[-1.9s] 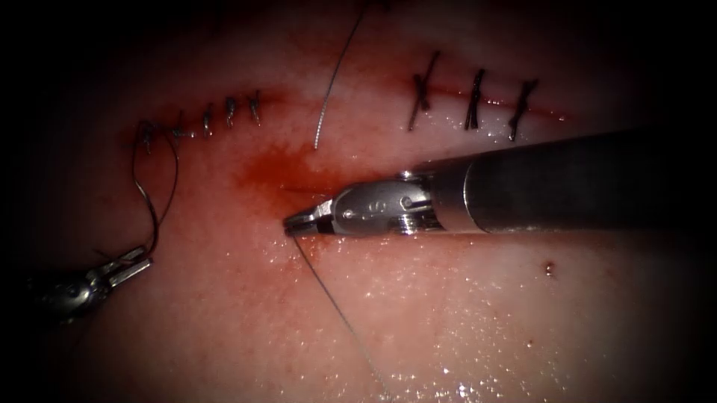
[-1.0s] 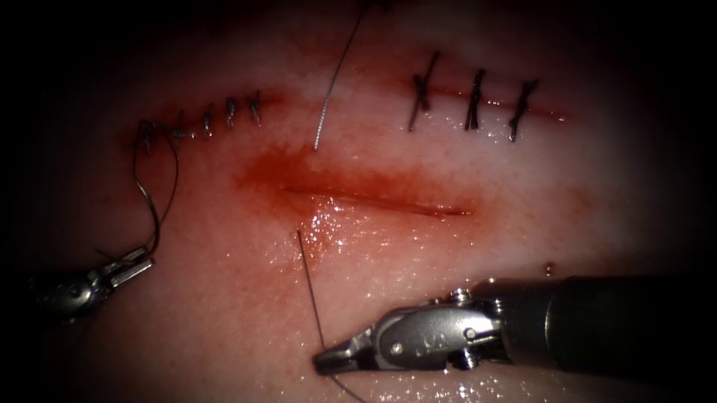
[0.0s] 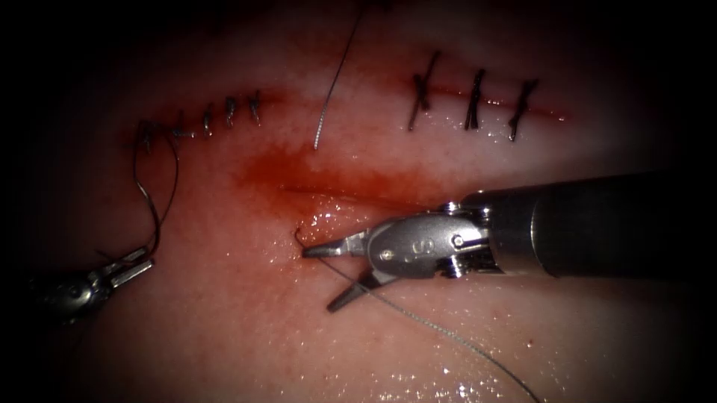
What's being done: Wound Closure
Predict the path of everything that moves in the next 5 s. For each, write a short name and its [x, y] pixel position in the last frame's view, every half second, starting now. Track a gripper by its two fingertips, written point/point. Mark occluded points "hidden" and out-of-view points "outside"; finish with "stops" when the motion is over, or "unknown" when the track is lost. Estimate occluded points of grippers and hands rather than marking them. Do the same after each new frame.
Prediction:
grey suture thread: [316, 257] [317, 251] [322, 261] [324, 298] [322, 327] [339, 276] [381, 197] [392, 209] [398, 223] [407, 285] [418, 366]
right gripper: [304, 253]/[329, 309] [295, 230]/[305, 254] [293, 241]/[297, 253] [302, 293]/[306, 304] [317, 358]/[326, 375] [302, 338]/[331, 382] [285, 226]/[308, 279] [304, 218]/[320, 263] [279, 235]/[282, 246] [294, 285]/[298, 298] [312, 345]/[318, 358]

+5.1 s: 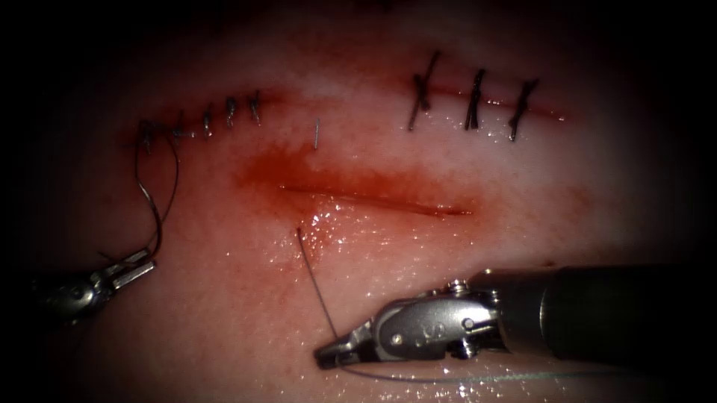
curved suture needle: [151, 231] [151, 231] [151, 231] [150, 231] [150, 231] [149, 230] [142, 228] [129, 226] [100, 230] [109, 256] hidden
grey suture thread: [420, 377] [425, 287] [423, 243] [421, 221] [420, 209] [420, 195] [419, 193] [416, 190] [409, 177] [403, 170] [404, 169]
left gripper: [149, 253]/[155, 266] [149, 253]/[155, 266] [149, 253]/[154, 266] [148, 253]/[154, 266] [148, 253]/[154, 266] [146, 253]/[152, 266] [139, 249]/[145, 263] [119, 240]/[129, 259] [56, 209]/[86, 261] [58, 217]/[95, 269] [196, 186]/[235, 255]
right gripper: [315, 354]/[320, 366] [357, 241]/[374, 295] [342, 143]/[324, 184] [323, 133]/[307, 154] [303, 125]/[300, 134] [297, 99]/[292, 110] [295, 90]/[290, 101] [298, 80]/[290, 95] [334, 45]/[315, 91] [436, 42]/[423, 94] [474, 59]/[463, 113]

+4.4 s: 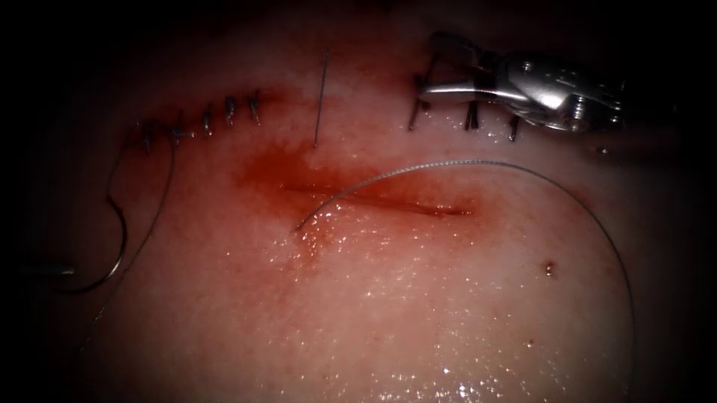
grey suture thread: [403, 170] [404, 169] [405, 168] [406, 170] [404, 182] [373, 245] [322, 329] [306, 355] [299, 349] [309, 289] [317, 242]
left gripper: [39, 222]/[76, 271] [178, 191]/[217, 257] [316, 160]/[357, 243] [418, 142]/[448, 208] [450, 154]/[455, 168] [384, 223]/[385, 236] [286, 301]/[285, 314] [271, 326]/[270, 340] [257, 322]/[254, 344] [252, 289]/[247, 351] [287, 263]/[297, 346]
right gripper: [431, 39]/[418, 92] [469, 57]/[458, 111] [506, 74]/[498, 130] [527, 87]/[519, 143] [517, 91]/[506, 147] [442, 125]/[437, 182] [314, 199]/[323, 255] [230, 240]/[245, 295] [195, 260]/[218, 305] [221, 241]/[230, 262] [246, 206]/[249, 218]

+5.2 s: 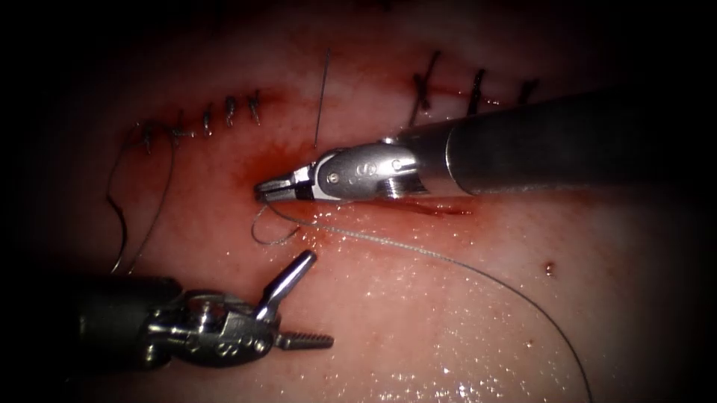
grey suture thread: [319, 227] [319, 226] [319, 225] [309, 232] [220, 243] [164, 241] [167, 253] [185, 274] [183, 277] [173, 277] [162, 274]
left gripper: [313, 254]/[333, 341] [409, 236]/[412, 305] [476, 233]/[471, 276] [469, 259]/[470, 271] [258, 283]/[262, 295] [108, 254]/[113, 266] [110, 240]/[115, 252] [162, 252]/[166, 264] [198, 319]/[196, 333] [168, 354]/[164, 368] [137, 359]/[133, 373]
right gripper: [255, 188]/[259, 199] [256, 189]/[259, 201] [257, 189]/[260, 201] [264, 185]/[266, 197] [286, 181]/[288, 194] [277, 185]/[279, 198] [266, 185]/[268, 198] [268, 179]/[269, 191] [223, 190]/[226, 202] [160, 221]/[164, 233] [121, 255]/[125, 267]

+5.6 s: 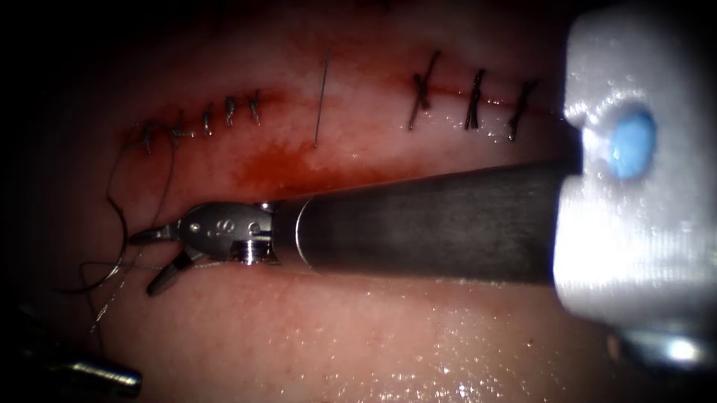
grey suture thread: [157, 271] [140, 241] [143, 229] [174, 252] [181, 243] [188, 236] [195, 231] [202, 227] [213, 209] [224, 222] [220, 226]
left gripper: [141, 378]/[137, 393] [112, 376]/[109, 390] outside [105, 228]/[109, 241] [131, 218]/[134, 229] [150, 210]/[153, 220] [164, 207]/[166, 217] [179, 203]/[181, 213] [214, 188]/[215, 198] [251, 210]/[250, 219] [244, 220]/[243, 229]
right gripper: [129, 240]/[150, 292] [166, 231]/[169, 243] [226, 198]/[230, 212] [253, 206]/[257, 219] [278, 207]/[281, 220] [296, 187]/[303, 222] [294, 148]/[303, 193] [263, 140]/[264, 151] [226, 133]/[226, 146] [206, 135]/[207, 148] [199, 121]/[202, 150]

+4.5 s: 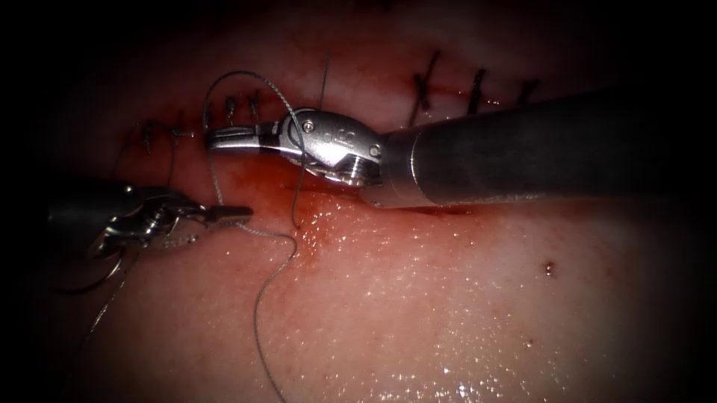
grey suture thread: [224, 222] [220, 226] [216, 230] [213, 232] [213, 228] [217, 226] [224, 223] [222, 237] [214, 243] [214, 243] [215, 237]
left gripper: [251, 210]/[250, 219] [244, 220]/[243, 229] [237, 229]/[236, 238] [232, 234]/[231, 243] [233, 222]/[231, 231] [244, 213]/[243, 222] [264, 226]/[262, 235] [254, 253]/[252, 262] [220, 229]/[218, 241] [191, 187]/[192, 202] [184, 165]/[186, 180]
right gripper: [206, 135]/[207, 148] [199, 121]/[202, 150] [191, 107]/[196, 152] [186, 100]/[192, 149] [190, 123]/[192, 137] [175, 139]/[177, 152] [139, 133]/[143, 154] [173, 97]/[181, 156] [211, 139]/[221, 194] [220, 179]/[236, 231] [218, 195]/[237, 246]

